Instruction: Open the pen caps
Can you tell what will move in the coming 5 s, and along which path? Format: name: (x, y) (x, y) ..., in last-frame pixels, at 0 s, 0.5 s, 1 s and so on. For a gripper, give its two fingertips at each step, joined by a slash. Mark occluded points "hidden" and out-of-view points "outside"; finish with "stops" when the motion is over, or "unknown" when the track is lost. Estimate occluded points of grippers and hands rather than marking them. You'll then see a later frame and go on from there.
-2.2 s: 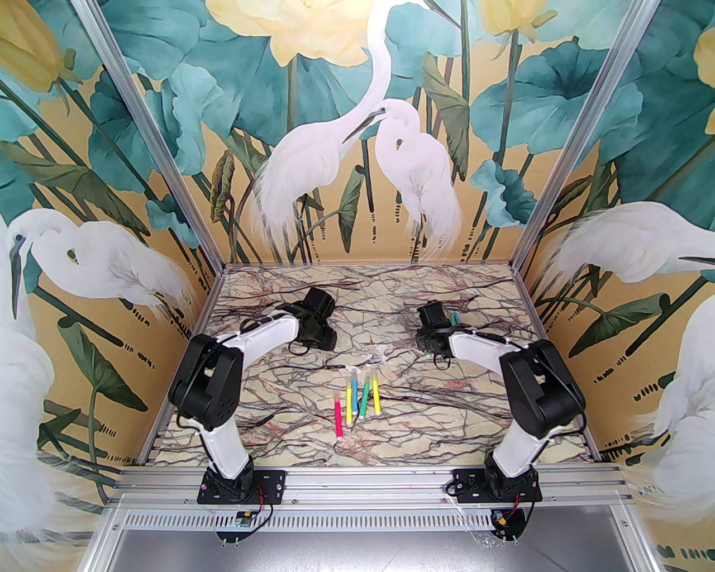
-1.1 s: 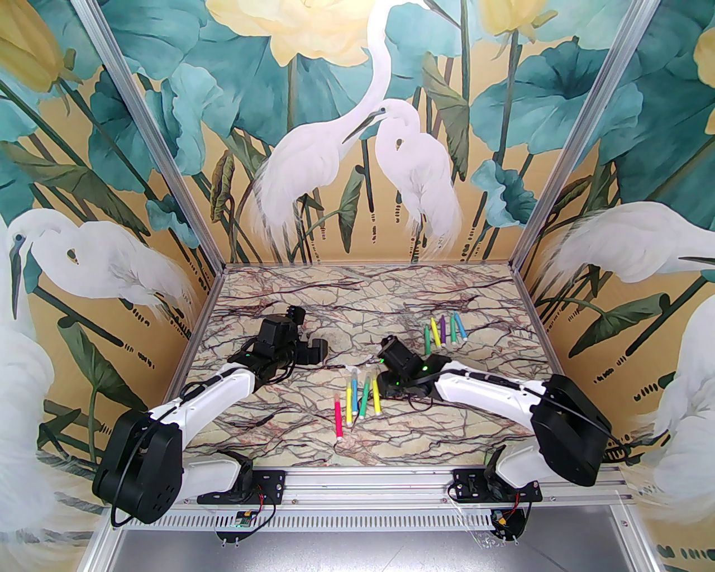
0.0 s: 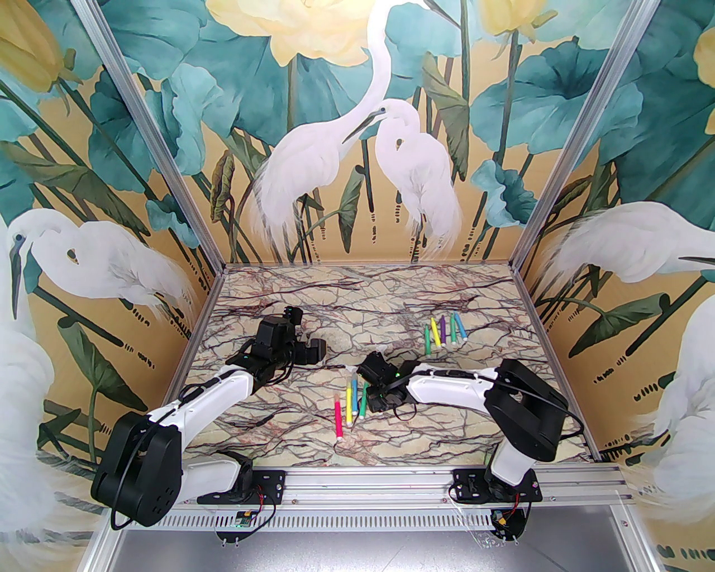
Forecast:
yellow highlighter: hidden hidden hidden (394, 375) (394, 366) (390, 360) stops
left gripper: (327, 355)/(327, 345) (329, 355)/(329, 345) (333, 356)/(333, 346) (347, 357)/(347, 346) (369, 353)/(369, 341) (381, 349)/(381, 337) (387, 347)/(387, 336) (387, 345)/(387, 337) stops
right gripper: (371, 402)/(381, 400) (372, 401)/(380, 399) (381, 395)/(386, 394) (393, 386)/(399, 383) (394, 377)/(400, 375) (391, 372)/(397, 369) stops

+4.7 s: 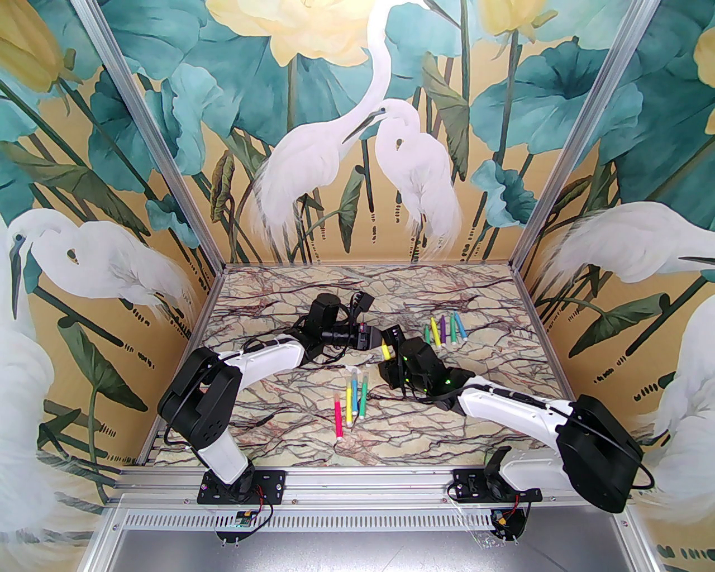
yellow highlighter: (388, 356) (390, 358) (393, 366) (398, 363) (405, 351) (411, 340) hidden hidden hidden (416, 346) hidden
clear cap of yellow highlighter: (382, 341) (385, 341) (375, 327) hidden hidden hidden hidden hidden hidden hidden hidden
left gripper: (388, 341)/(388, 337) (390, 342)/(390, 338) (378, 328)/(378, 325) (364, 329)/(364, 325) (350, 340)/(349, 337) (336, 352)/(335, 349) (336, 352)/(335, 349) (337, 354)/(336, 349) (338, 355)/(337, 347) stops
right gripper: (387, 366)/(392, 364) (389, 368)/(395, 366) (392, 376)/(398, 374) (397, 373)/(402, 370) (403, 361)/(408, 358) (409, 349)/(414, 346) (412, 349)/(417, 348) (412, 351)/(419, 349) (410, 350)/(420, 348) (406, 351)/(416, 348) (394, 360)/(404, 356)

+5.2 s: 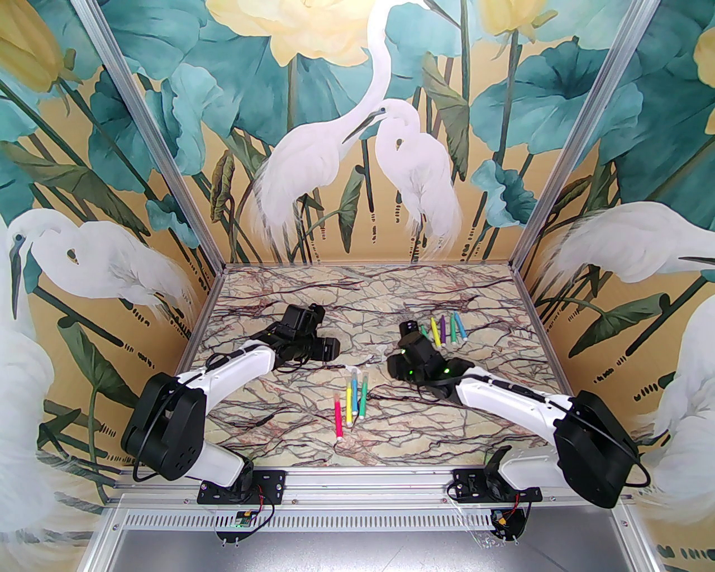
green highlighter: (364, 397) (364, 397) (364, 397) (364, 397) (366, 395) (368, 392) (371, 388) (378, 378) (384, 367) hidden hidden
clear cap of green highlighter: (366, 376) (366, 376) hidden hidden hidden hidden hidden hidden (380, 346) hidden hidden
left gripper: (341, 353)/(341, 344) (333, 355)/(333, 345) (332, 355)/(332, 346) (331, 356)/(331, 346) (331, 356)/(331, 346) (331, 356)/(331, 346) (334, 356)/(334, 346) (350, 356)/(350, 345) (366, 356)/(366, 343) (375, 356)/(375, 343) (380, 355)/(380, 342)
right gripper: (389, 364)/(399, 359) (372, 388)/(381, 382) (359, 401)/(370, 399) (359, 403)/(369, 401) (361, 402)/(370, 401) (365, 399)/(372, 398) (369, 395)/(376, 394) (376, 386)/(382, 384) (384, 377)/(389, 375) (386, 373)/(392, 370) (385, 373)/(392, 369)

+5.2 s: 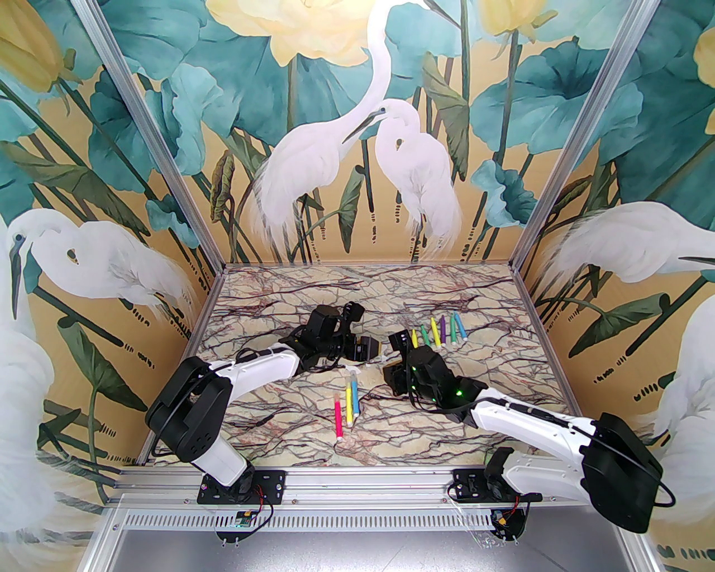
green highlighter: hidden (362, 340) (361, 340) (362, 339) (369, 344) (382, 362) (389, 371) (389, 371) (389, 373) stops
clear cap of green highlighter: hidden (352, 327) (349, 327) (351, 326) (359, 330) (372, 348) (379, 356) (380, 355) (374, 360) (367, 373) hidden
left gripper: (382, 354)/(382, 342) (350, 344)/(350, 334) (332, 347)/(332, 337) (331, 345)/(331, 335) (338, 342)/(338, 333) (356, 341)/(357, 333) (374, 341)/(376, 333) (387, 347)/(390, 338) (385, 358)/(389, 350) (377, 371)/(383, 362) (383, 382)/(387, 373)
right gripper: (384, 373)/(392, 369) (374, 367)/(383, 362) (364, 351)/(373, 345) (365, 350)/(373, 346) (372, 356)/(378, 352) (386, 374)/(391, 370) (395, 384)/(402, 379) (392, 386)/(400, 380) (393, 384)/(399, 380) (395, 381)/(398, 376) (392, 372)/(397, 368)

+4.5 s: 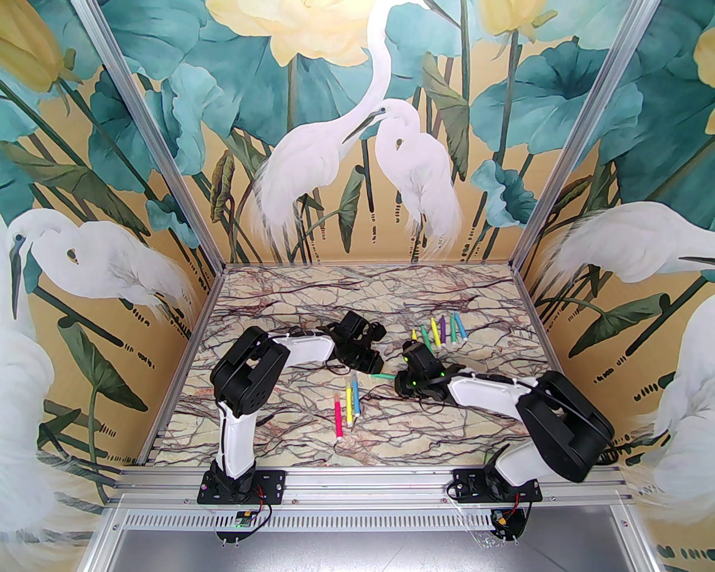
green highlighter: (385, 376) (389, 377) (391, 378) (391, 378) (391, 378) (391, 378) (391, 378) (391, 376) (387, 368) (383, 362) (382, 361)
clear cap of green highlighter: (366, 374) hidden hidden (388, 359) hidden hidden hidden hidden (379, 346) stops
left gripper: (377, 372)/(382, 363) (383, 383)/(388, 373) (384, 385)/(388, 375) (369, 362)/(370, 353) (350, 351)/(350, 342) (339, 352)/(339, 343) (337, 353)/(337, 344) (346, 352)/(346, 342) (363, 346)/(363, 335) (376, 343)/(376, 332) (381, 342)/(381, 334)
right gripper: (395, 381)/(398, 375) (392, 371)/(396, 367) (390, 363)/(396, 359) (390, 363)/(397, 357) (382, 372)/(393, 368) (384, 378)/(394, 375) (388, 378)/(393, 375) (388, 379)/(393, 376) (384, 371)/(390, 369) (381, 367)/(387, 365) (381, 366)/(387, 364)

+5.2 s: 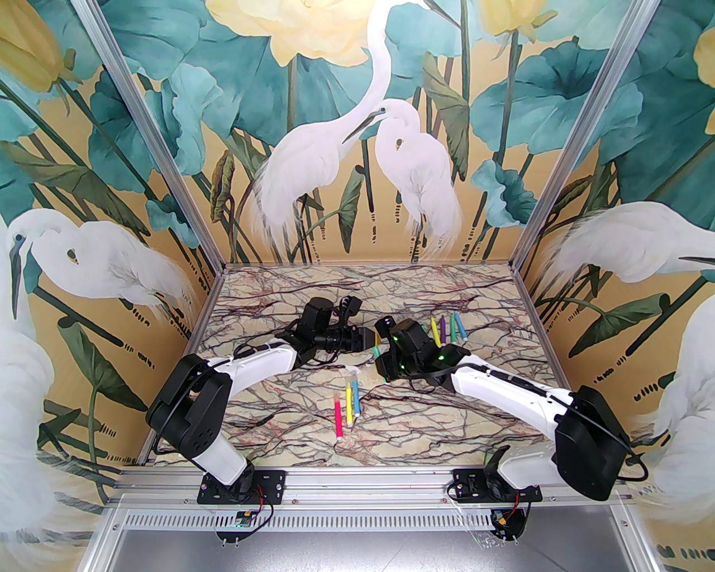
green highlighter: (382, 361) (382, 360) (383, 358) (383, 358) (382, 363) (387, 360) (399, 348) (404, 345) stops
left gripper: (381, 342)/(381, 336) (380, 340)/(380, 335) (379, 338)/(379, 334) (378, 336)/(378, 333) (372, 336)/(372, 332) (361, 336)/(361, 333) (342, 339)/(341, 335) (335, 344)/(334, 339) (337, 350)/(336, 344) stops
right gripper: (381, 365)/(387, 363) (381, 365)/(387, 363) (382, 365)/(387, 362) (382, 366)/(388, 363) (383, 371)/(388, 368) (387, 369)/(393, 366) (397, 357)/(403, 354) (401, 353)/(407, 351) stops

